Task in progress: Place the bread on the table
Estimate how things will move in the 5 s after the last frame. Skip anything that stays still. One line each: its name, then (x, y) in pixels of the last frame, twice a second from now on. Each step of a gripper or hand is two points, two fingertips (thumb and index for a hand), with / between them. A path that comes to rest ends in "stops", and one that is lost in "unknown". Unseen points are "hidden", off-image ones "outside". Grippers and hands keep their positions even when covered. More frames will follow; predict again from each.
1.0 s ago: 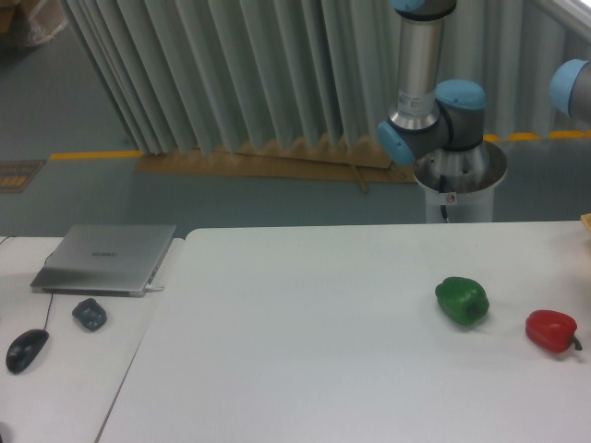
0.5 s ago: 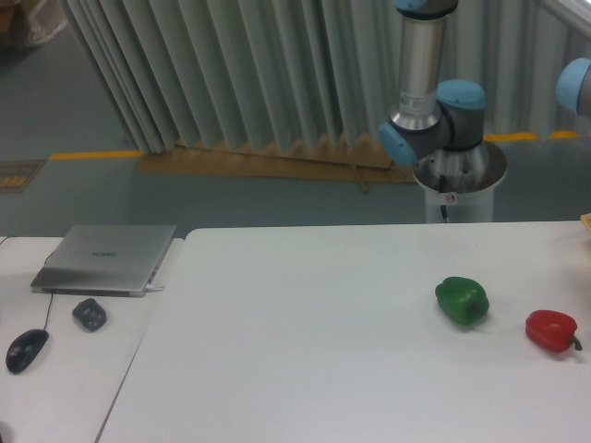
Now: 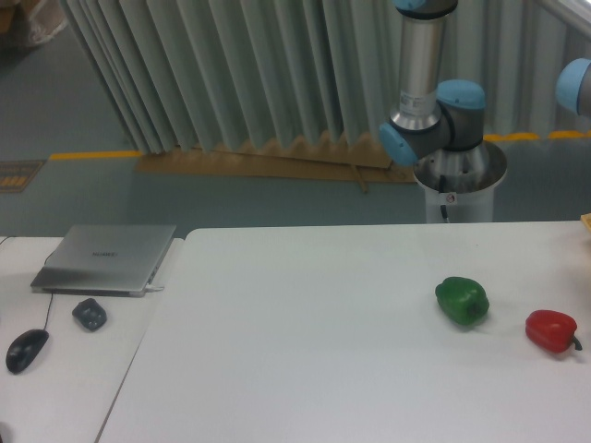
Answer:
black computer mouse: (27, 350) (27, 350) (27, 350) (27, 350) (27, 350) (27, 350) (28, 350) (32, 348) (39, 347) stops
human hand: outside outside outside outside outside (0, 364)/(0, 345) (0, 349)/(12, 327) (7, 347)/(24, 324) (14, 348)/(28, 329) stops

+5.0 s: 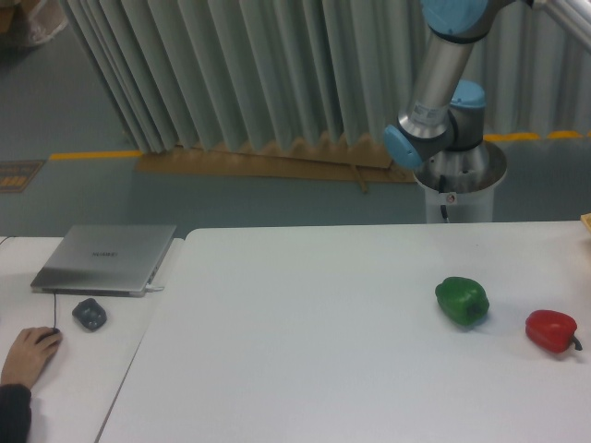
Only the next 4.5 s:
piece of bread: hidden hidden hidden hidden (584, 263) (566, 270) (571, 294) (578, 301) stops
gripper: outside outside outside outside outside (580, 261)/(568, 244) (583, 281)/(560, 245) outside/(567, 245) outside outside

